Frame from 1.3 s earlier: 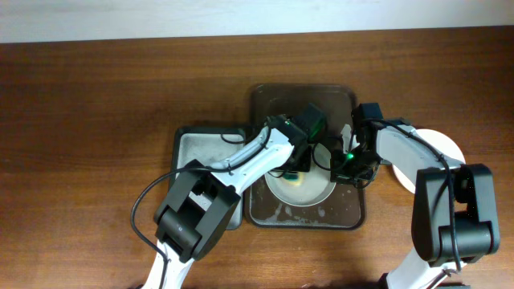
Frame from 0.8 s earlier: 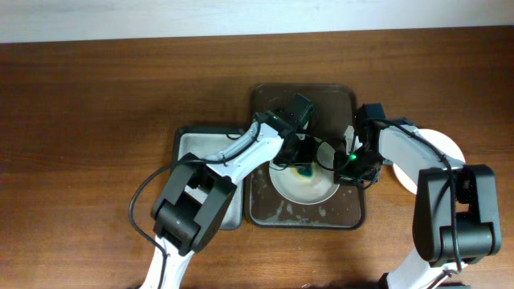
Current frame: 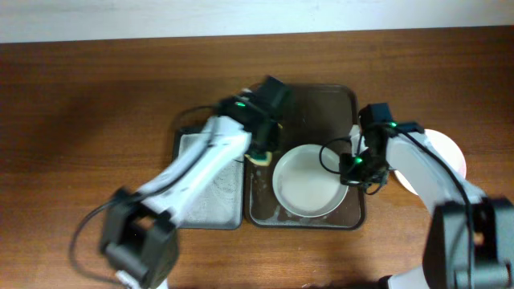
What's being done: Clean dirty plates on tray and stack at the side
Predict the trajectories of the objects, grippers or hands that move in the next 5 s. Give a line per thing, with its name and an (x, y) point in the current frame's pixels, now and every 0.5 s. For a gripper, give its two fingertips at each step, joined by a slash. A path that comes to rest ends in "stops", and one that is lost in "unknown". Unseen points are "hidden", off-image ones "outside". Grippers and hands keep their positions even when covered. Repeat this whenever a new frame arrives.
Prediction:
green and yellow sponge: (261, 151) (215, 183) stops
white plate: (310, 181) (315, 173) (319, 164) (322, 154) (317, 140) (328, 144) (420, 141) (430, 162) stops
robot's left gripper: (263, 147)/(263, 147) (204, 171)/(218, 170) (181, 162)/(222, 158) stops
robot's right gripper: (343, 184)/(344, 184) (356, 166)/(356, 166) (359, 146)/(359, 146) (365, 145)/(365, 145) (359, 140)/(360, 140) (367, 144)/(367, 144) (450, 158)/(450, 158) (444, 139)/(463, 163) (357, 224)/(398, 192) (343, 202)/(383, 183) (336, 187)/(375, 170)

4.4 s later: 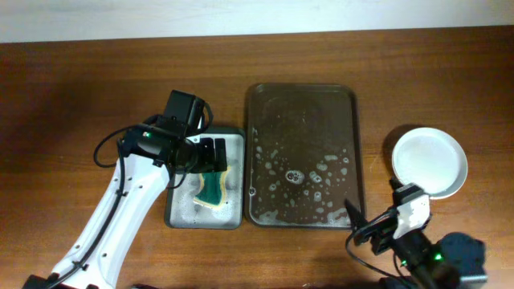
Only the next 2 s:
robot's left gripper: (181, 162)/(222, 158) (181, 162)/(222, 158) (179, 162)/(220, 159) (142, 164)/(187, 168) (145, 182)/(187, 183)
robot's right gripper: (346, 200)/(388, 180) (336, 188)/(375, 170) stops

